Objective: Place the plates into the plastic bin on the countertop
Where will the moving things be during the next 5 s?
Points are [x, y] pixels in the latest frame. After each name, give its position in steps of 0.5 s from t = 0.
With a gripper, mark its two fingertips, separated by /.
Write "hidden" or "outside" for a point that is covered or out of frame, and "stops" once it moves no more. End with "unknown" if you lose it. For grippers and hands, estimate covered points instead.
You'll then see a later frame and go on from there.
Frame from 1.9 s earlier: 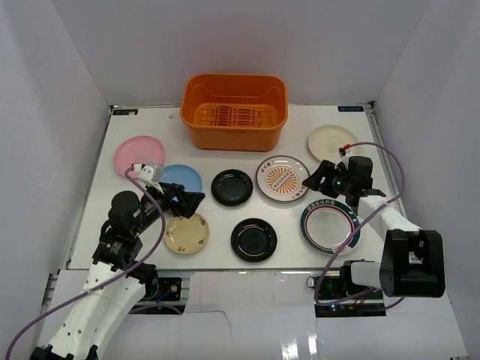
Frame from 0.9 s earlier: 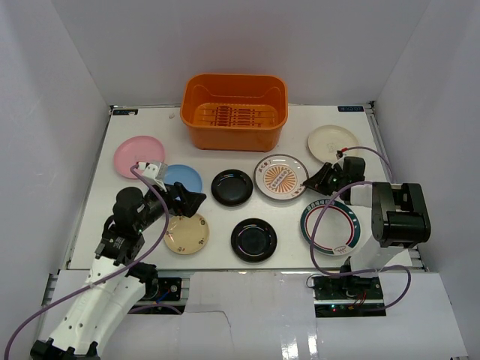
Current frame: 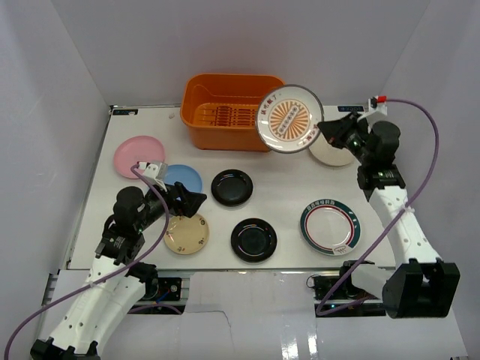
white plate with orange sunburst: [289, 119] [241, 95] [233, 120] [236, 126] stops
white plate with green rim: [330, 227] [330, 227] [330, 227] [330, 227] [330, 227] [330, 227] [329, 231] [303, 148] [259, 95] [240, 111] [243, 122]
robot's left gripper: [187, 188]/[206, 195] [191, 191]/[209, 197] [197, 193]/[212, 197] [226, 199]/[238, 202] [282, 214]/[295, 220] [299, 217]/[311, 222] [309, 217]/[309, 217] [283, 153]/[283, 153] [228, 88]/[228, 88] [219, 112]/[219, 112] [215, 118]/[228, 111]
robot's right gripper: [319, 123]/[319, 123] [263, 93]/[263, 93] [250, 115]/[251, 115] [249, 111]/[263, 111] [313, 128]/[313, 128] [316, 160]/[320, 159] [314, 167]/[319, 165] [332, 165]/[342, 161] [303, 173]/[312, 170] [298, 174]/[306, 172] [298, 175]/[308, 174]

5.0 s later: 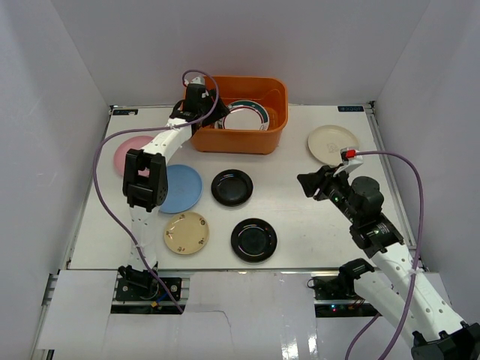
large cream plate: [334, 146] [334, 146] [334, 146] [334, 146] [332, 144] [290, 96] [242, 91] [231, 111] [238, 122] [243, 124] [243, 124]
robot's left gripper: [215, 118]/[228, 111] [192, 92]/[213, 84] [151, 174]/[169, 160] [155, 180]/[176, 172] [163, 187]/[185, 185] [163, 188]/[186, 187] [166, 190]/[189, 186] [164, 181]/[186, 172] [121, 184]/[133, 165] [125, 180]/[134, 163] [127, 175]/[132, 167]
robot's right gripper: [298, 175]/[308, 173] [294, 174]/[306, 176] [330, 156]/[343, 166] [348, 154]/[358, 166] [348, 160]/[348, 160] [332, 102]/[332, 102] [262, 79]/[262, 79] [249, 114]/[257, 115] [224, 124]/[227, 123] [199, 170]/[209, 164] [196, 180]/[201, 177]

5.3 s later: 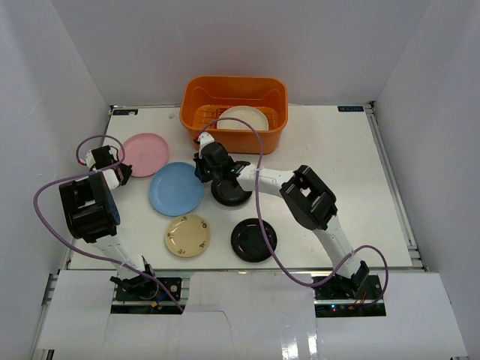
blue plate: [176, 189] [210, 118] [238, 99] [243, 120] [243, 123] [243, 123] hidden hidden hidden hidden hidden
pink plate: [144, 155] [147, 142] [175, 114] [214, 95] [236, 103] [242, 120] stops
black plate: [232, 187] [232, 187] [232, 187] [232, 187] [232, 187] [232, 187] [232, 187] [235, 185] [238, 141] [237, 93] [237, 111]
robot's left gripper: [128, 172]/[128, 172] [128, 166]/[128, 166] [141, 137]/[141, 137] [187, 102]/[187, 102] [214, 106]/[214, 106] [206, 104]/[225, 96] [207, 196]/[220, 194] [212, 228]/[225, 227] [213, 230]/[228, 230] [223, 226]/[239, 228] [228, 225]/[244, 230]
robot's right gripper: [196, 172]/[196, 172] [231, 94]/[231, 94] [263, 101]/[263, 101] [268, 95]/[273, 95] [289, 124]/[291, 124] [268, 165]/[275, 165] [252, 198]/[261, 200] [248, 187]/[249, 187] [260, 147]/[260, 147] [256, 85]/[256, 85] [250, 108]/[255, 109]

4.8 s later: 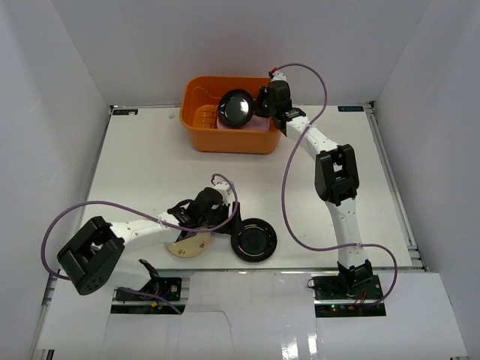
black plate: [236, 108] [239, 117] [240, 122] stops
black plate: [253, 240] [255, 240] [259, 241] [247, 226] [213, 165] [210, 138] [215, 117] [227, 106] [235, 115] [236, 121] [236, 121]
small beige floral plate: [187, 236] [187, 236] [187, 236] [187, 236] [187, 236] [187, 236] [189, 239] [217, 224] [245, 188] [255, 134] [246, 91]
robot's left gripper: [228, 224]/[244, 228] [234, 226]/[248, 229] [242, 230]/[242, 230] [234, 222]/[234, 222] [188, 166]/[188, 166] [188, 142]/[188, 142] [194, 119]/[194, 119] [208, 105]/[208, 105] [213, 110]/[219, 108] [200, 106]/[221, 100] [180, 185]/[201, 186]
robot's right gripper: [253, 106]/[253, 106] [249, 105]/[263, 107] [268, 155]/[280, 154] [275, 186]/[288, 184] [268, 198]/[270, 197] [208, 226]/[219, 223] [206, 230]/[206, 230] [235, 213]/[235, 213] [269, 186]/[269, 186] [279, 136]/[279, 136] [267, 93]/[267, 93]

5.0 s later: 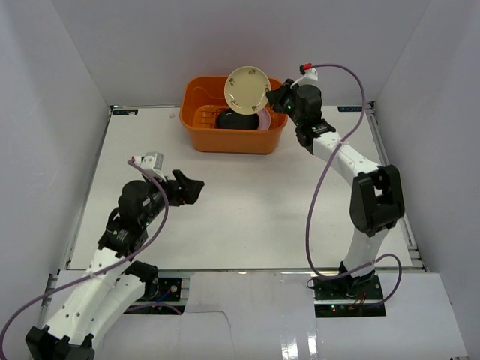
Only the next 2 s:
small beige floral plate: [247, 90] [234, 106] [235, 116] stops
robot's left gripper: [181, 180]/[202, 181] [178, 191]/[199, 192] [178, 191]/[199, 193] [171, 189]/[192, 190] [141, 179]/[165, 178]
robot's right gripper: [268, 93]/[268, 93] [251, 105]/[251, 106] [246, 104]/[262, 107] [273, 132]/[294, 130] [311, 159]/[334, 158]

